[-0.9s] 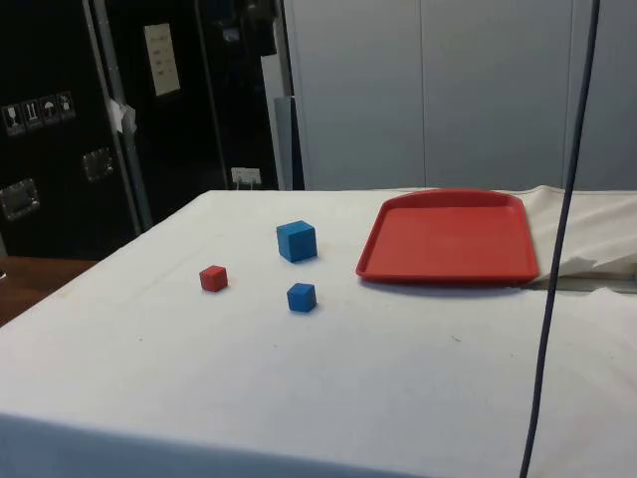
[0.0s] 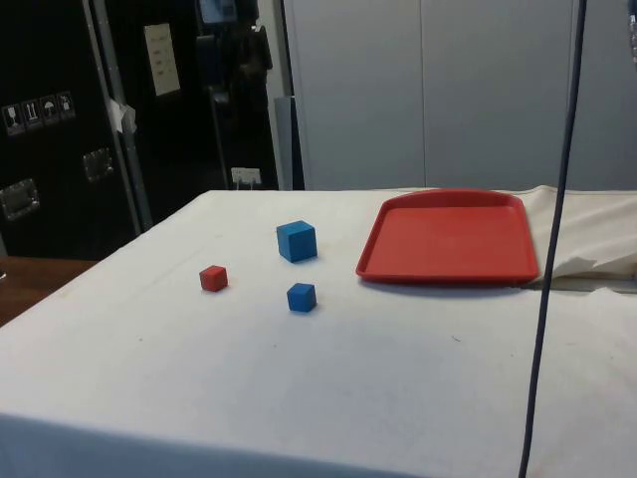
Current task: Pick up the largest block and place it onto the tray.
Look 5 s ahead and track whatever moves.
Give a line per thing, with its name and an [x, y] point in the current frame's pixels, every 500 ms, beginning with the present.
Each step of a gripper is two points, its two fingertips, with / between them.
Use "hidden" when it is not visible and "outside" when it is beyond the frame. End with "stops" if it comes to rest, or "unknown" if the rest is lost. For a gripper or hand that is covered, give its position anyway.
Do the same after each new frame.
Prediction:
large blue block: [297, 241] [297, 241] [297, 241] [297, 241] [297, 241] [297, 241] [297, 241] [297, 239] [294, 227] [291, 200] [293, 178]
black robot gripper: [226, 112]/[263, 93] [231, 147]/[268, 126] [237, 172]/[275, 149] [245, 193]/[281, 169] [253, 215]/[291, 189] [264, 233]/[303, 207] [275, 246]/[313, 221] [280, 248]/[308, 224] [278, 236]/[304, 212] [274, 207]/[301, 185] [276, 183]/[301, 163]

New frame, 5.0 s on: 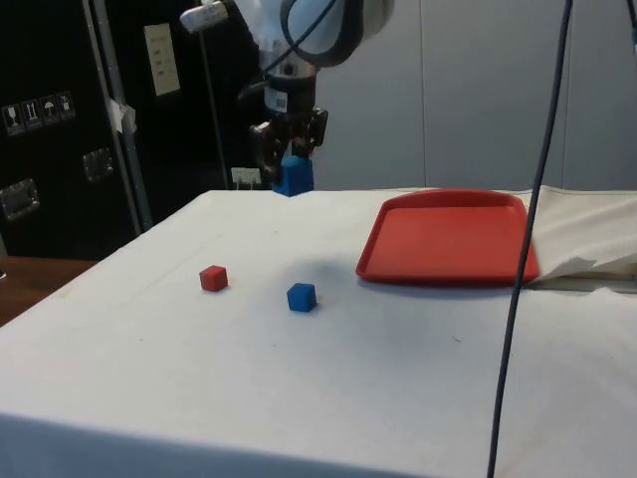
large blue block: [293, 176] [316, 173] [339, 170] [363, 167] [393, 168] [406, 176] [420, 184] [433, 192] [432, 197] [433, 211] [433, 219]
black robot gripper: [276, 181]/[302, 161] [299, 178]/[325, 158] [323, 176]/[349, 156] [347, 173]/[373, 154] [377, 173]/[401, 155] [392, 183]/[414, 164] [406, 192]/[426, 172] [420, 201]/[439, 180] [419, 206]/[438, 185] [417, 210]/[436, 190] [412, 211]/[433, 189]

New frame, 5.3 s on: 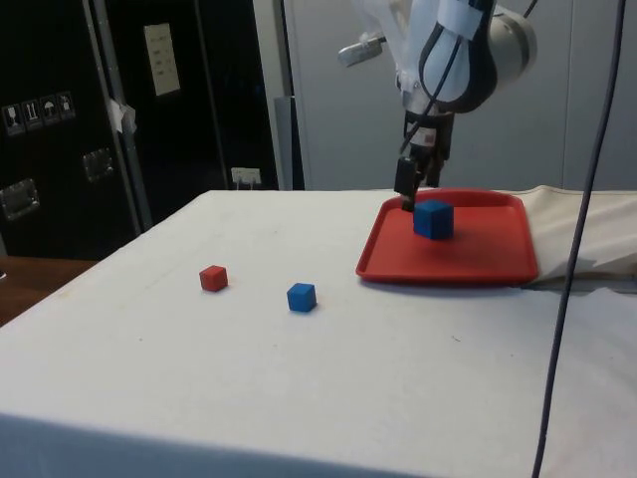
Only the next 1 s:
black robot gripper: [408, 210]/[432, 186] [376, 193]/[402, 171] [357, 183]/[384, 161]

